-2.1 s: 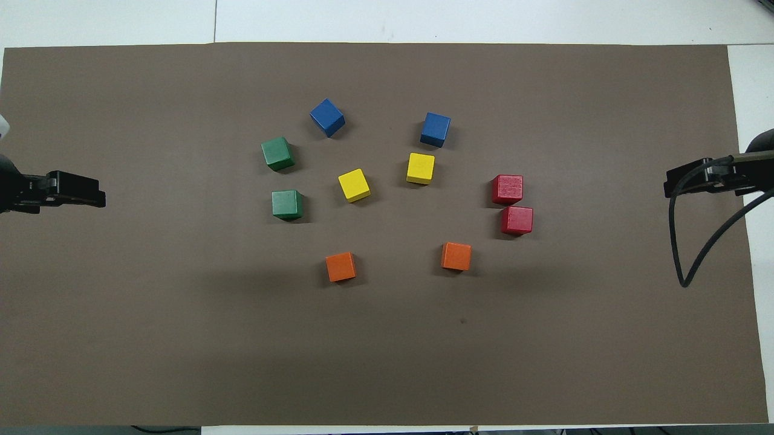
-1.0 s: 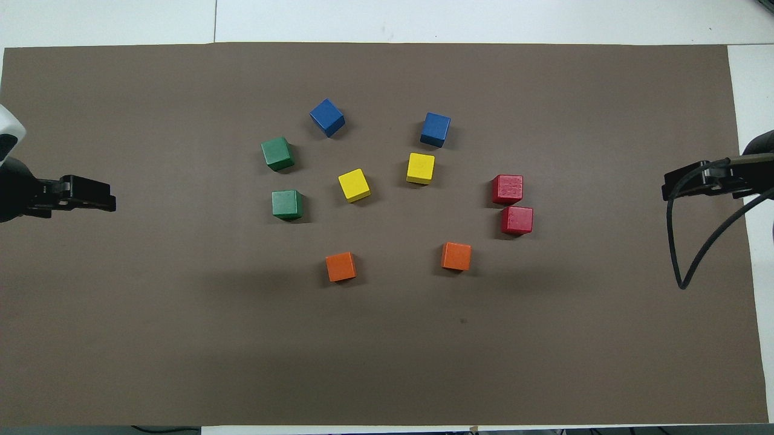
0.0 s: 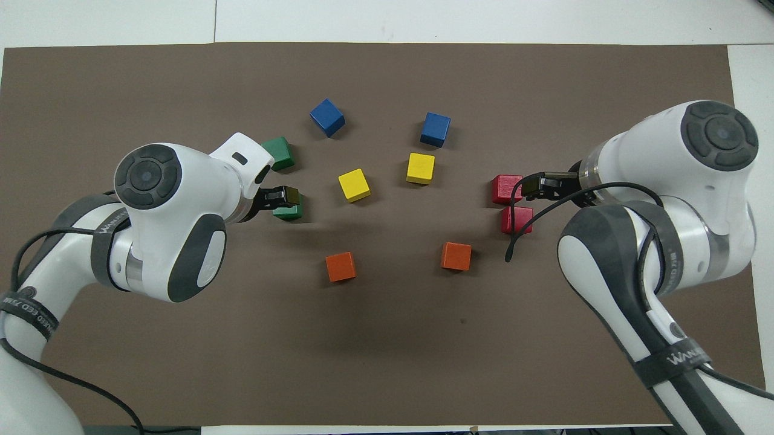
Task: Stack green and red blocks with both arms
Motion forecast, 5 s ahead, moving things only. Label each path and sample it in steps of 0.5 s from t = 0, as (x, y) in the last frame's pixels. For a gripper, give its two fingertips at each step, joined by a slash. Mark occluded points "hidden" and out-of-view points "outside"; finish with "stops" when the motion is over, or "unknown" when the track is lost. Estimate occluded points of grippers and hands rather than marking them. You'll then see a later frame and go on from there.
green block: (287, 204) (287, 204) (287, 204) (271, 199) (248, 191) (146, 203) (95, 216) (105, 220) stops
red block: (516, 220) (516, 220) (516, 220) (516, 220) (516, 220) (513, 222) (551, 208) (606, 192) (636, 189) (625, 193) (620, 196)
robot's left gripper: (290, 199)/(246, 206) (306, 201)/(264, 205) (308, 197)/(267, 201) (302, 199)/(279, 202) (242, 182)/(218, 186) (105, 199)/(80, 202) (118, 216)/(94, 218) (119, 215)/(95, 217) (117, 205)/(74, 207) (174, 146)/(126, 154) (256, 140)/(213, 154)
robot's right gripper: (573, 203)/(525, 196) (555, 205)/(510, 198) (550, 209)/(507, 202) (544, 215)/(501, 208) (541, 216)/(499, 209) (529, 218)/(500, 214) (550, 209)/(524, 207) (640, 179)/(613, 180) (651, 180)/(626, 183) (639, 186)/(614, 189) (634, 190)/(609, 193)

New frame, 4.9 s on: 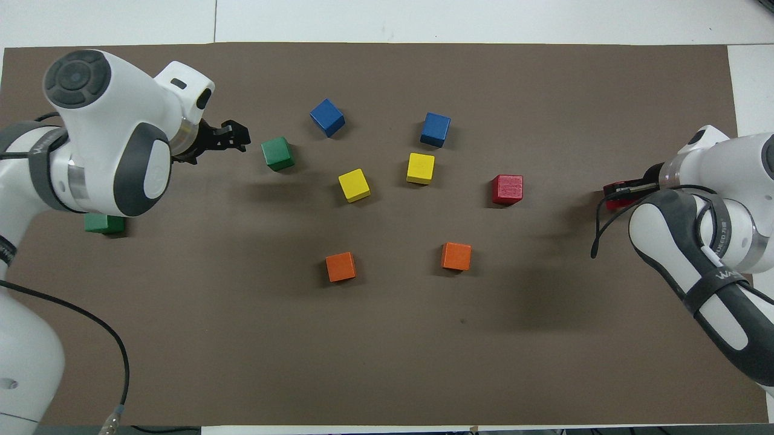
green block: (277, 153) (277, 153) (277, 153) (277, 153) (276, 154) (237, 150) (162, 153) (103, 180) (86, 204) (85, 211) (83, 213)
robot's left gripper: (247, 143)/(203, 155) (275, 138)/(235, 153) (287, 140)/(248, 157) (291, 141)/(253, 156) (287, 151)/(263, 160) (269, 141)/(247, 150) (155, 153)/(128, 158) (98, 192)/(71, 192) (105, 208)/(78, 207) (103, 211)/(77, 211) (100, 213)/(75, 214)
robot's right gripper: (634, 190)/(610, 193) (630, 189)/(606, 193) (629, 192)/(605, 195) (632, 191)/(604, 195) (645, 181)/(603, 186) (617, 154)/(568, 155) (559, 163)/(512, 164) (549, 177)/(505, 178) (546, 182)/(503, 182) (538, 182)/(495, 181) (534, 184)/(492, 183)

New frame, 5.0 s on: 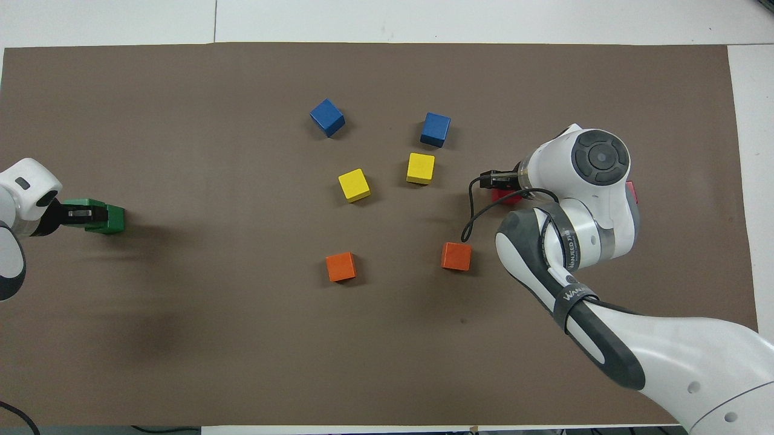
red block: (507, 188) (507, 188) (520, 181) (613, 159) (633, 172) (631, 187) (629, 192) stops
robot's left gripper: (101, 213)/(75, 214) (106, 214)/(68, 216) (100, 207)/(55, 210) (53, 176)/outside (56, 203)/outside (77, 209)/(16, 215) (78, 207)/(14, 210) (80, 193)/(16, 198) (80, 192)/(16, 197) (75, 194)/(10, 196) (74, 193)/(9, 196)
robot's right gripper: (534, 184)/(492, 183) (520, 186)/(496, 185) (557, 167)/(531, 166) (642, 146)/(614, 148) (657, 163)/(629, 166) (646, 183)/(619, 186) (643, 185)/(616, 188) (645, 185)/(619, 189) (645, 188)/(619, 191) (651, 187)/(616, 192) (661, 179)/(615, 185)

